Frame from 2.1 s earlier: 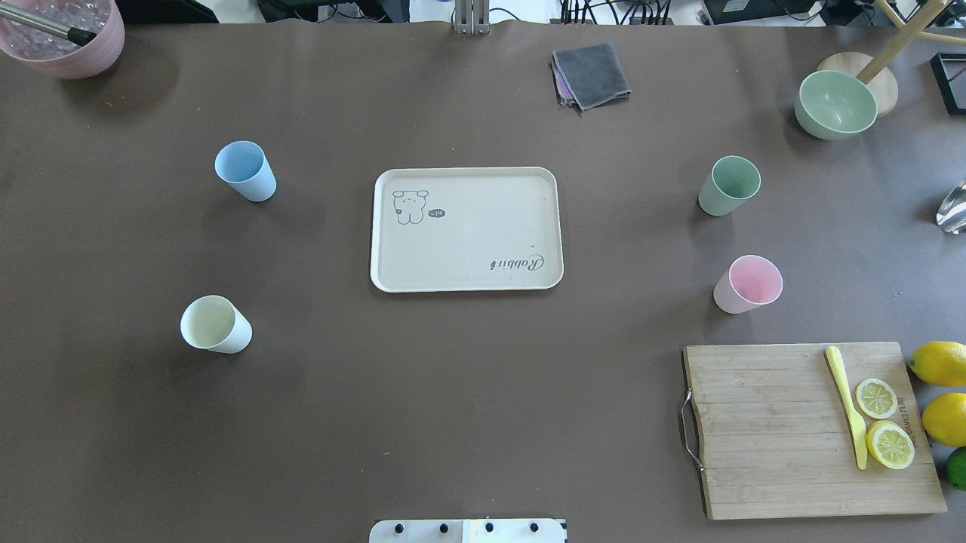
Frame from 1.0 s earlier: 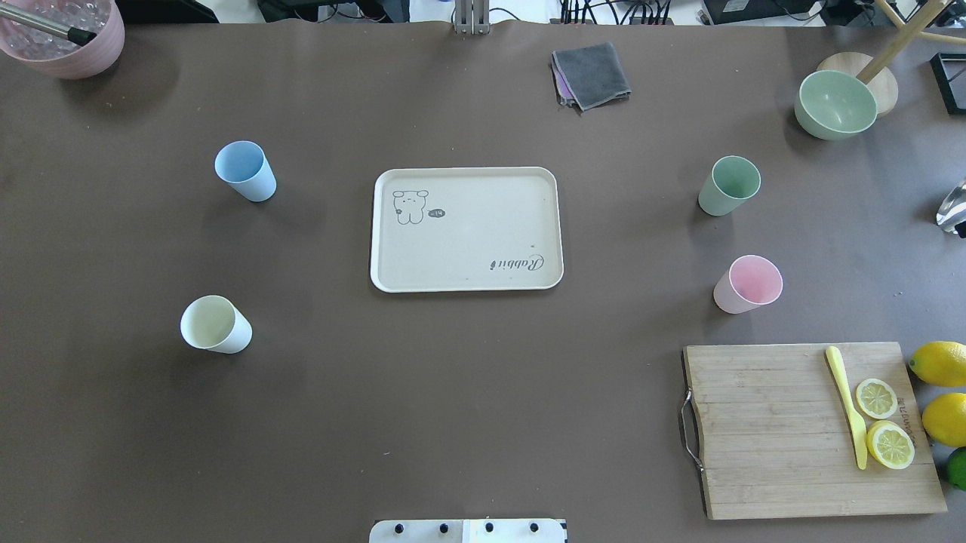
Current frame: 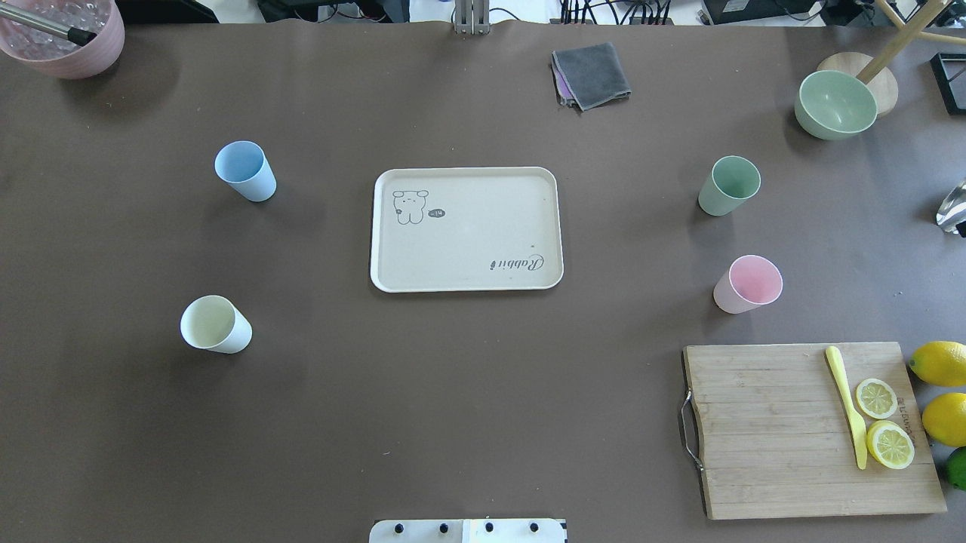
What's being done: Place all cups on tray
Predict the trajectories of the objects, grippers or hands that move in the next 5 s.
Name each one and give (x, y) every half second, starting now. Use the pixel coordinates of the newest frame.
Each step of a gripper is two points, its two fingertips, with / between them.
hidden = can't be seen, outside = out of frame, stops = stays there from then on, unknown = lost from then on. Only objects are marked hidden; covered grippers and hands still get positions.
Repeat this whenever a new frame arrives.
pink cup: (749, 284) (749, 284) (749, 284) (749, 284) (749, 284) (749, 284) (748, 283) (743, 282) (737, 281) (675, 238) (602, 209)
robot's left gripper: outside outside outside outside outside outside outside outside outside (23, 221)/(76, 225) (110, 266)/(162, 272)
robot's right gripper: outside outside outside outside (927, 195)/outside (820, 225)/(871, 217) (770, 260)/(818, 251) (750, 272)/(792, 264) (755, 277)/(765, 275) (703, 239)/(705, 239) (610, 201)/(612, 201)

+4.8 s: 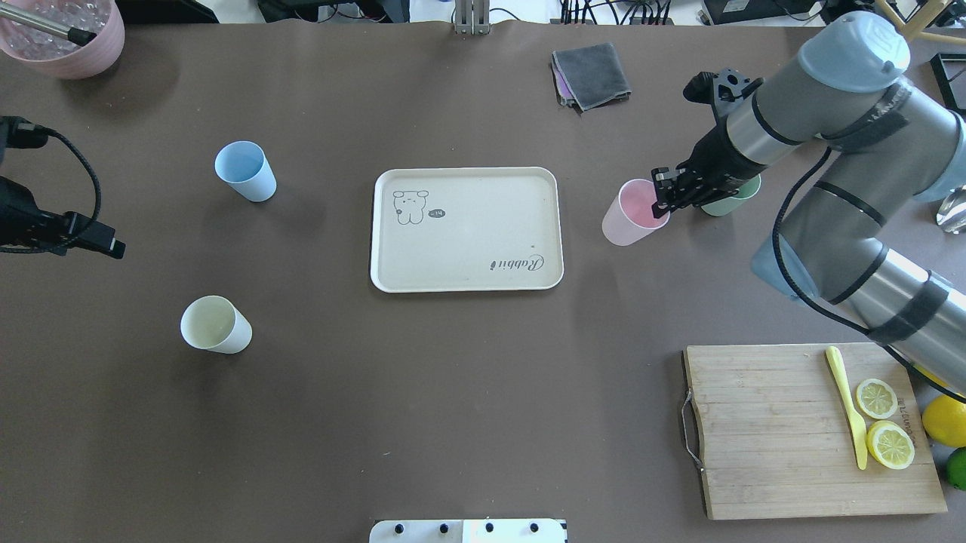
pink cup: (635, 211) (563, 207) (534, 225) stops
cream cup: (216, 324) (216, 324) (216, 324) (222, 322) (231, 317) (284, 287) (341, 258) (399, 230) stops
green cup: (729, 186) hidden hidden hidden (729, 186) (729, 186) (729, 186) (729, 186) (728, 184) (689, 165) (614, 144)
robot's left gripper: (74, 244)/(126, 248) (137, 288)/(188, 296) (157, 304)/(208, 314) (183, 314)/(223, 321) (215, 310)/(218, 311) (290, 254)/(291, 254) (359, 219)/(360, 220) (377, 220)/(381, 220) (354, 197)/(396, 198) (259, 146)/(313, 154) (180, 115)/(234, 128)
robot's right gripper: (654, 213)/(656, 214) (580, 205)/(581, 205) (557, 226)/(559, 226) (538, 203)/(582, 204) (618, 145)/(671, 155) (752, 114)/(802, 117) (768, 138)/(817, 137) (737, 181)/(784, 176) (740, 185)/(766, 183) (728, 147)/(729, 147) (637, 140)/(639, 140)

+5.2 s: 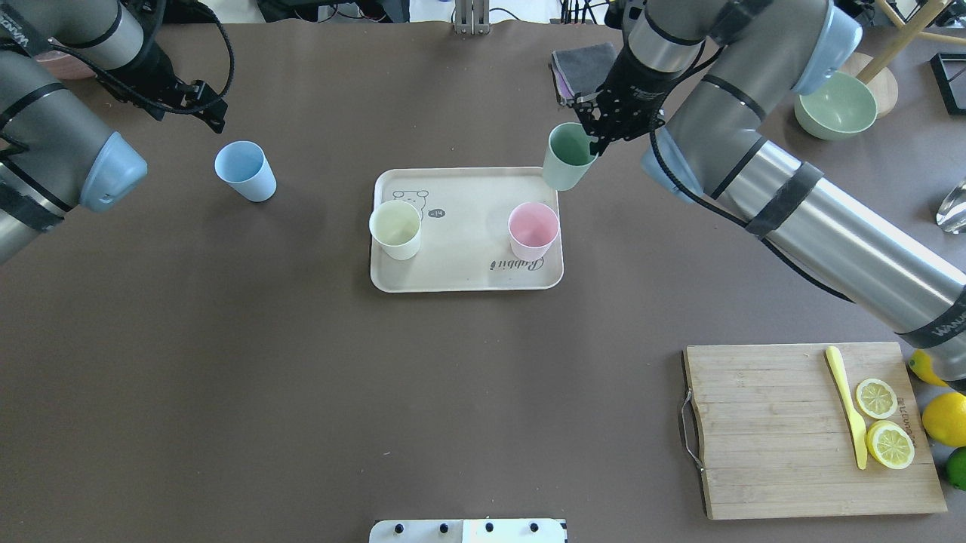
green cup: (571, 155) (530, 179) stops
blue cup: (244, 170) (244, 170) (245, 170) (266, 162) (338, 157) (407, 178) (414, 187) stops
robot's left gripper: (171, 114)/(225, 127) (173, 126)/(225, 139) (193, 157)/(240, 170) (233, 161)/(239, 163) (317, 147)/(318, 148) (394, 172)/(395, 172) (374, 162)/(406, 165) (266, 132)/(321, 139) (82, 111)/(137, 133) outside/(17, 149) outside
robot's right gripper: (596, 153)/(598, 154) (551, 178)/(554, 178) (535, 152)/(575, 156) (569, 123)/(624, 133) (645, 133)/(698, 142) (700, 143)/(753, 147) (718, 143)/(771, 148) (765, 135)/(819, 137) (873, 138)/(928, 134) (953, 157)/outside (964, 162)/outside

